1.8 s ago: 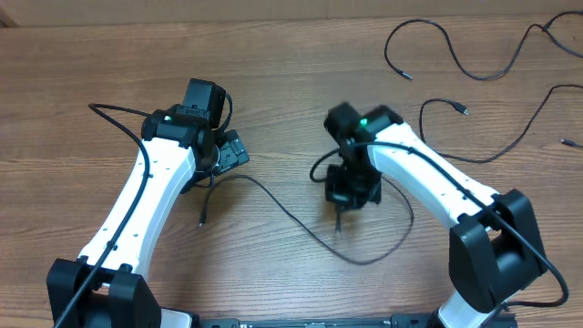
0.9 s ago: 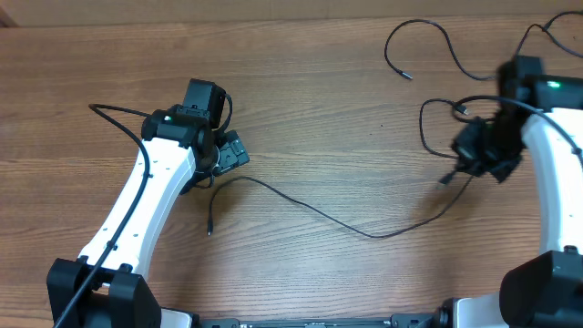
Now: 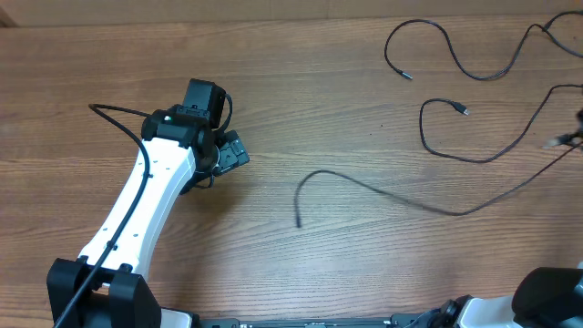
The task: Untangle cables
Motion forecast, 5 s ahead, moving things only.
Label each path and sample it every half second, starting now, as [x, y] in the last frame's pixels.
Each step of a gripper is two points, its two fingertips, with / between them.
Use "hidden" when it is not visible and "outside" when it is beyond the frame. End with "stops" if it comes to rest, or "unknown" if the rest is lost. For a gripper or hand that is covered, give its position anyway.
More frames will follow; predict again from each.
thin black cable: [426, 199] [456, 195] [465, 199] [484, 194] stops
robot's left gripper: [194, 181]/[235, 160] [194, 180]/[236, 159] [195, 185]/[236, 164] [200, 182]/[240, 161] [201, 182]/[241, 161] [205, 182]/[245, 161] stops
robot's right gripper: outside outside outside outside [581, 149]/outside [470, 139]/[491, 163] [409, 157]/[428, 177] [396, 157]/[414, 177] [387, 163]/[405, 182] [388, 167]/[402, 182] [391, 168]/[405, 182]

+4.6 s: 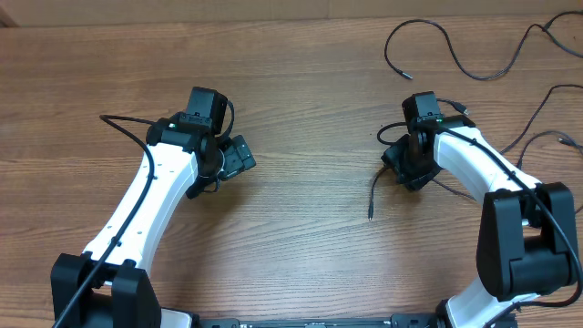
thin black cable: [487, 193] [487, 194] [487, 194] [487, 194] [487, 194] [488, 195] [492, 198] [505, 204] [516, 209] stops
robot's right gripper: [389, 167]/[403, 182] [393, 170]/[405, 183] [394, 174]/[405, 185] [388, 174]/[401, 186] [386, 154]/[403, 170] [389, 169]/[402, 181] [400, 181]/[402, 183] [432, 195]/[432, 195] [475, 199]/[475, 199] [477, 209]/[477, 209] [468, 198]/[483, 220]

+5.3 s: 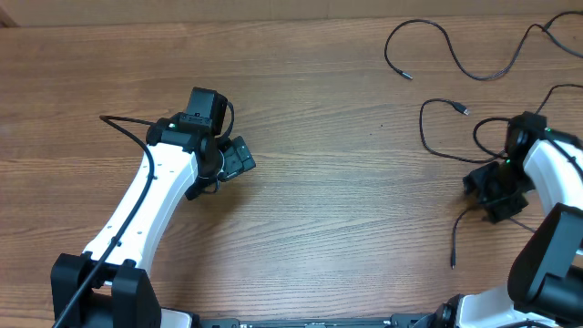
thin black cable: [516, 212] [516, 212] [516, 212] [516, 212] [516, 212] [516, 212] [515, 212] [515, 212] [516, 207] [519, 199] [522, 192]
robot's right gripper: [470, 194]/[487, 217] [540, 128]/[562, 170] outside outside outside outside outside outside outside outside outside

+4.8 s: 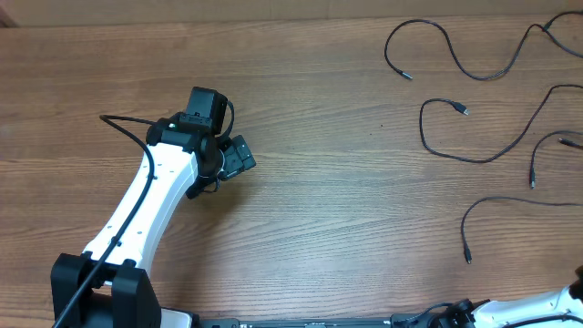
thin black cable: [522, 193] [523, 190] [525, 192] [527, 192] [529, 188] [530, 194] [533, 198] [533, 202] [530, 208] stops
robot's right gripper: outside outside outside outside outside outside outside outside outside outside [566, 177]/[580, 200]

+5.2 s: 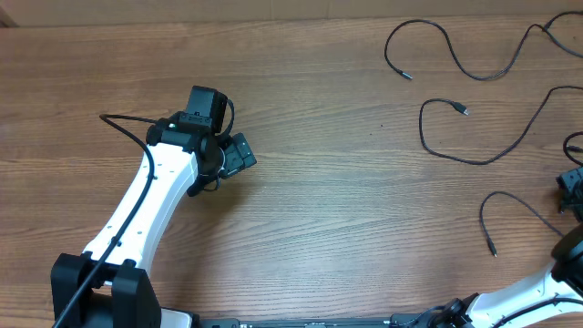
thin black cable: [529, 210] [530, 213] [530, 215] [530, 217] [530, 218] [530, 218] [530, 218] [530, 218] [530, 219] [528, 223] [526, 226]
robot's right gripper: [567, 190]/[580, 211] [565, 194]/[574, 208] [569, 210]/[569, 210] [573, 221]/[577, 231] [577, 195]/outside [553, 157]/[565, 191] [496, 173]/[516, 209] [485, 200]/[496, 223] [484, 211]/[490, 223] [484, 223]/[484, 223] [479, 237]/[479, 237]

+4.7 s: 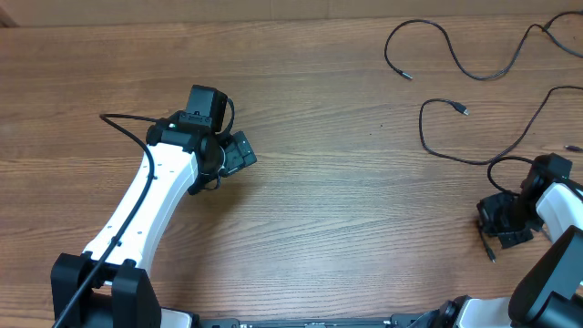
robot's right gripper: [481, 230]/[481, 230] [477, 241]/[477, 241] [476, 234]/[482, 244] [483, 202]/[500, 233] [488, 199]/[499, 221] [483, 209]/[491, 224] [486, 216]/[488, 221] [482, 218]/[488, 229] [482, 215]/[493, 233] [497, 200]/[511, 225] [503, 200]/[518, 227]

